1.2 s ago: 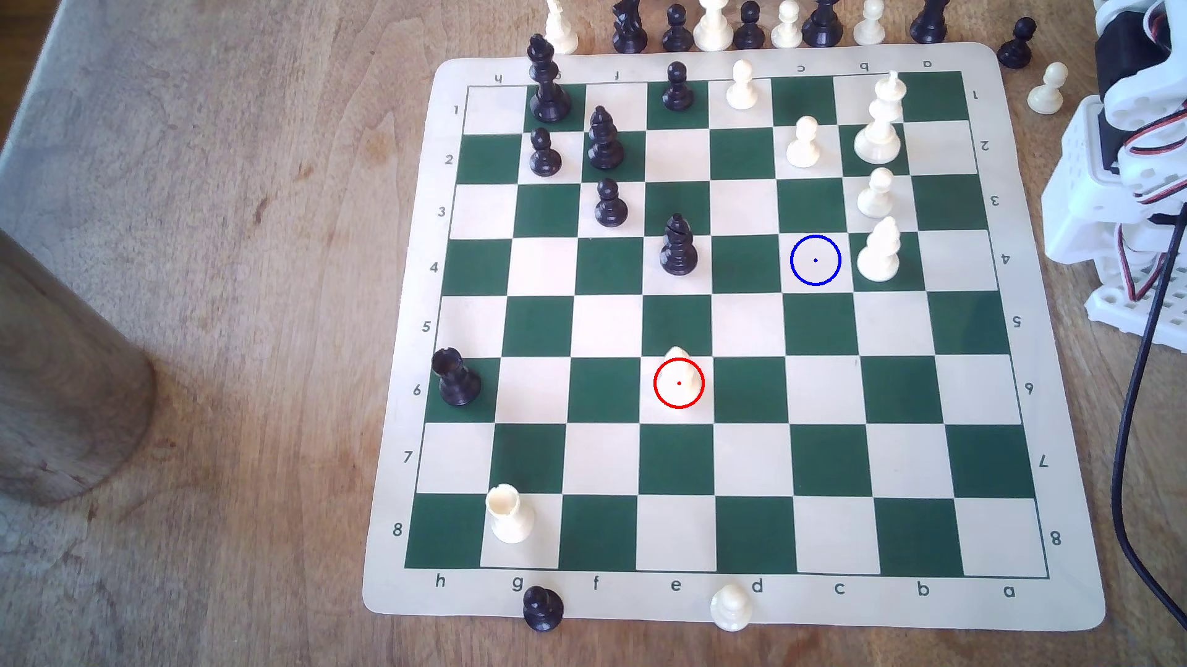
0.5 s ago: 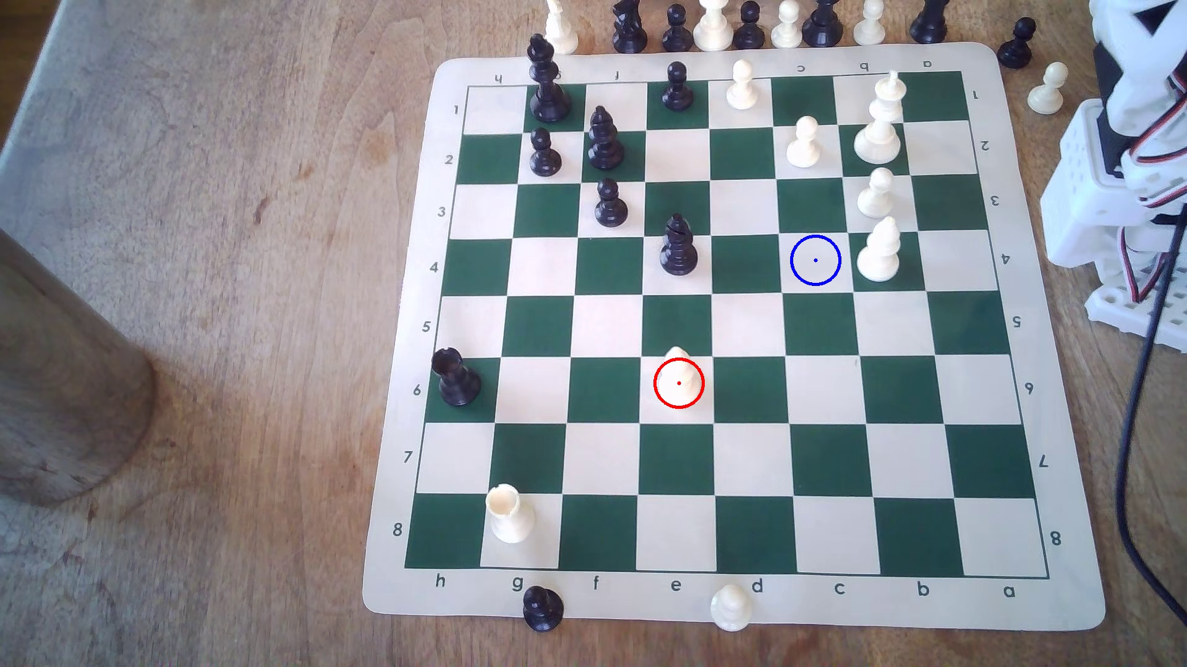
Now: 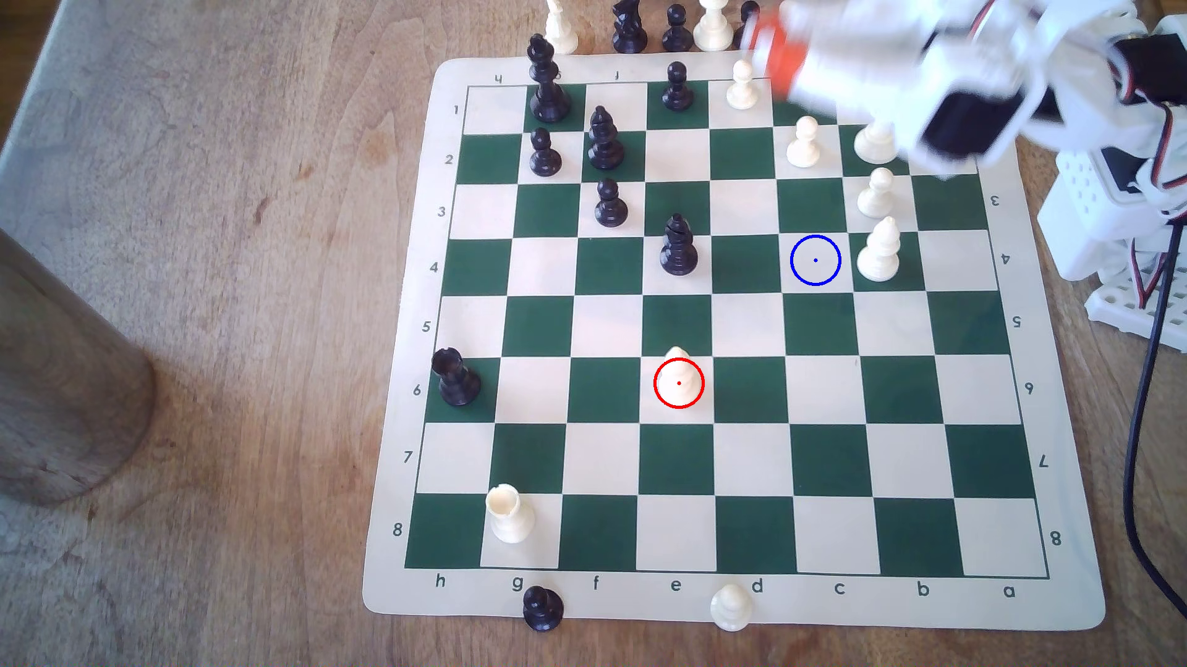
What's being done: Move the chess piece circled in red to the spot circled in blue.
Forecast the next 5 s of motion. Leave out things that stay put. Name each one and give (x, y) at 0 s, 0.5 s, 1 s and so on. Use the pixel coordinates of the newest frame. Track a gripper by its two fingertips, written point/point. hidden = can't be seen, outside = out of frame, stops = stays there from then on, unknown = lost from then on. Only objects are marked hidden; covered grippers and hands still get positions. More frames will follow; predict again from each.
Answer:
white chess bishop: (679, 378) (679, 378) (679, 378) (679, 378) (679, 378) (679, 378) (679, 378) (679, 378) (681, 372) (706, 304) (746, 220)
gripper: (760, 35)/(760, 35) (740, 189)/(743, 198) (738, 261)/(748, 292) (741, 313)/(752, 348) (697, 320)/(707, 362) (685, 336)/(693, 377) (670, 353)/(678, 395) (662, 366)/(669, 400) (661, 367)/(664, 379) (672, 254)/(673, 266) (744, 202)/(743, 213)

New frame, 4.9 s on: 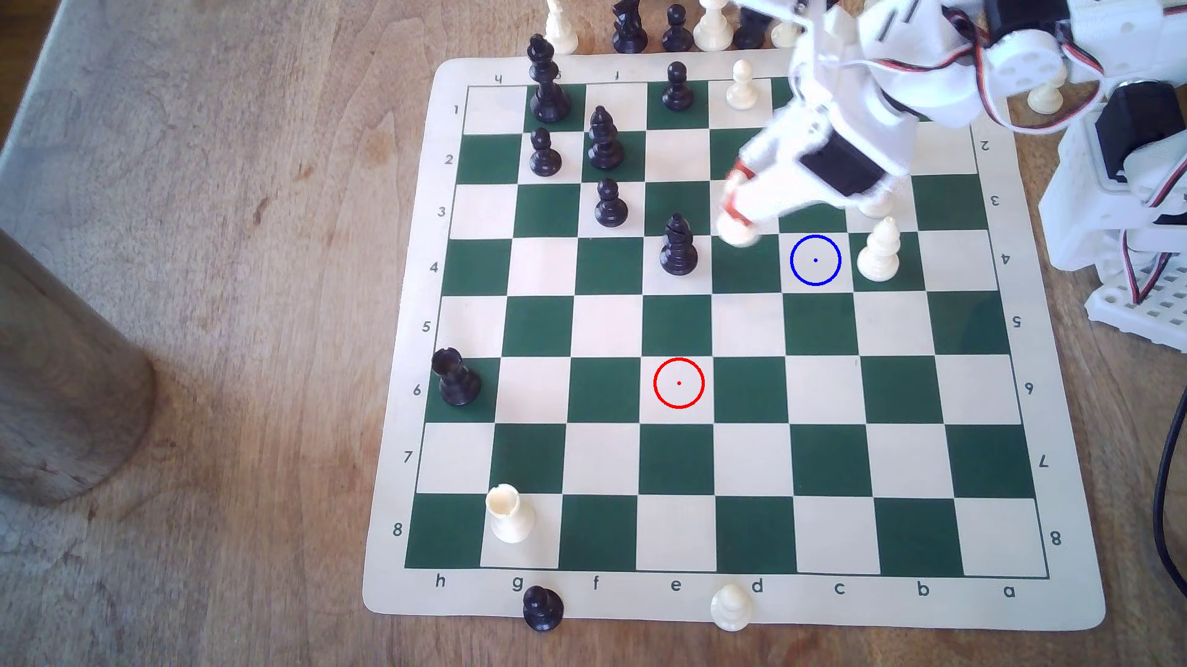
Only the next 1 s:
white chess bishop: (738, 217) (775, 233) (812, 250)
gripper: (725, 190)/(724, 201) (784, 207)/(783, 218) (791, 223)/(791, 234)

